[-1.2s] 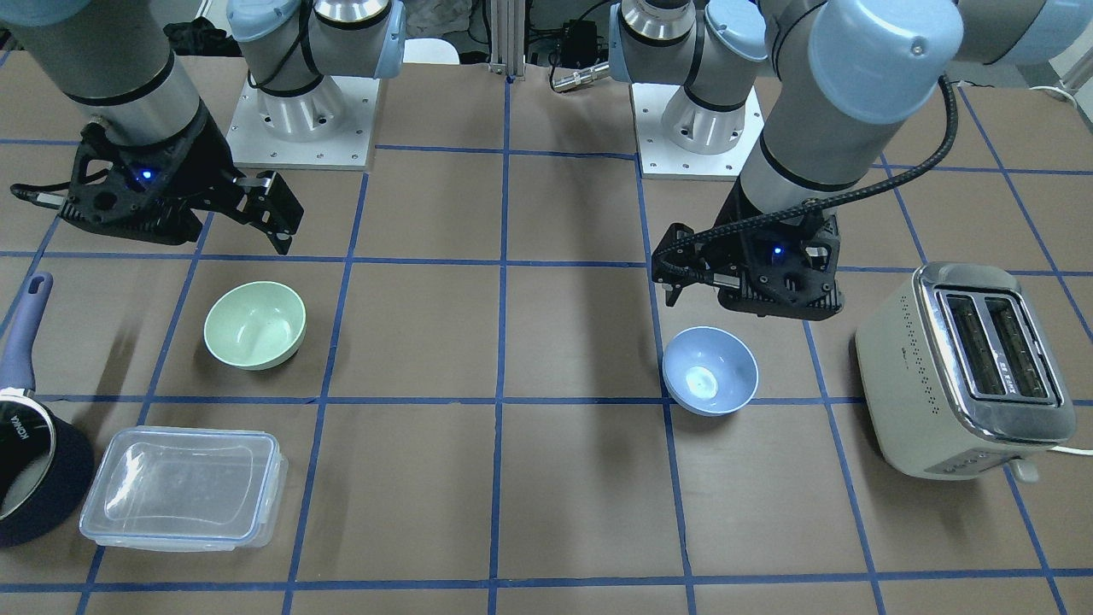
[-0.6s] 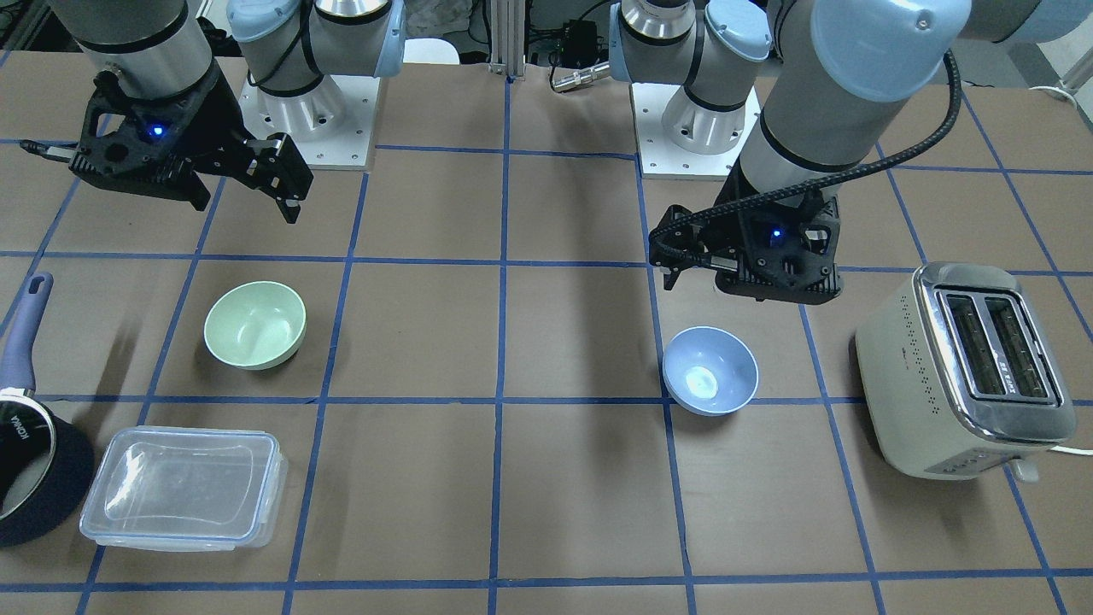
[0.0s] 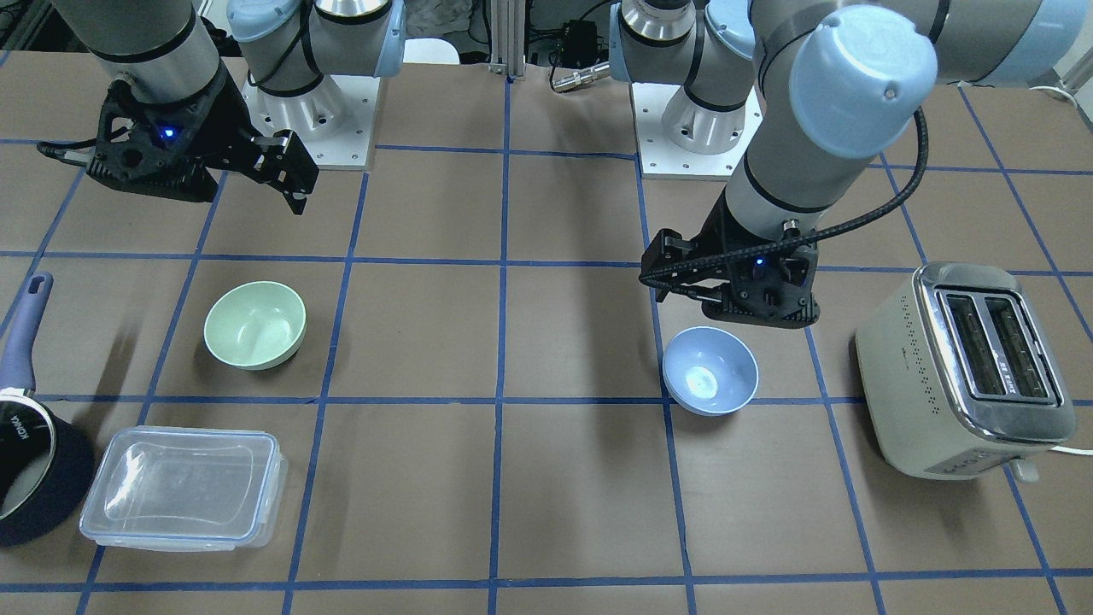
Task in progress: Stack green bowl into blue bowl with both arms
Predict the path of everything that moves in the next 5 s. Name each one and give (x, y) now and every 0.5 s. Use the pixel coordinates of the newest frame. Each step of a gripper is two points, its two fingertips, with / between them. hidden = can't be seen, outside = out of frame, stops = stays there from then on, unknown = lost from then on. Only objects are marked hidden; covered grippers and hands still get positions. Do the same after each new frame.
green bowl: (254, 325) (254, 325) (254, 325) (254, 325) (254, 325) (254, 325) (252, 326) (278, 332) (361, 350) (444, 367) (482, 378)
blue bowl: (709, 371) (709, 371) (710, 372) (697, 381) (630, 383) (552, 380) (527, 388) (510, 393) stops
robot's left gripper: (740, 302)/(661, 294) (706, 347)/(641, 342) (689, 363)/(631, 360) (666, 382)/(645, 381) (595, 387)/(592, 387) (481, 379)/(477, 379) (465, 391)/(462, 391) (533, 408)/(483, 408) (673, 386)/(596, 378) (769, 280)/(686, 268) (781, 250)/(698, 243)
robot's right gripper: (299, 209)/(219, 197) (299, 208)/(219, 196) (268, 234)/(189, 224) (194, 278)/(117, 273) (200, 311)/(132, 309) (231, 327)/(172, 327) (234, 329)/(206, 330) (209, 327)/(206, 327) (243, 333)/(240, 332) (393, 362)/(390, 362) (452, 365)/(449, 364)

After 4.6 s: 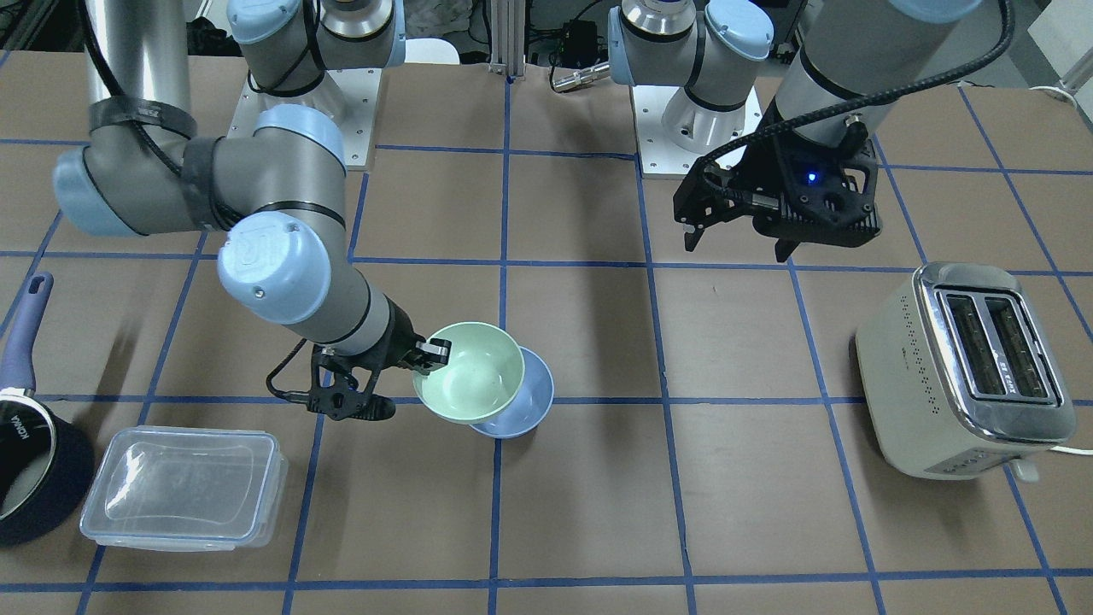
green bowl: (468, 372) (488, 380) (502, 386) stops
robot's left gripper: (772, 258)/(690, 248) (786, 252)/(703, 246) (795, 248)/(710, 244) stops
robot's right gripper: (423, 365)/(420, 365) (457, 365)/(454, 364) (466, 376)/(442, 373) (418, 358)/(352, 348) (331, 276)/(254, 267) (323, 233)/(244, 223) stops

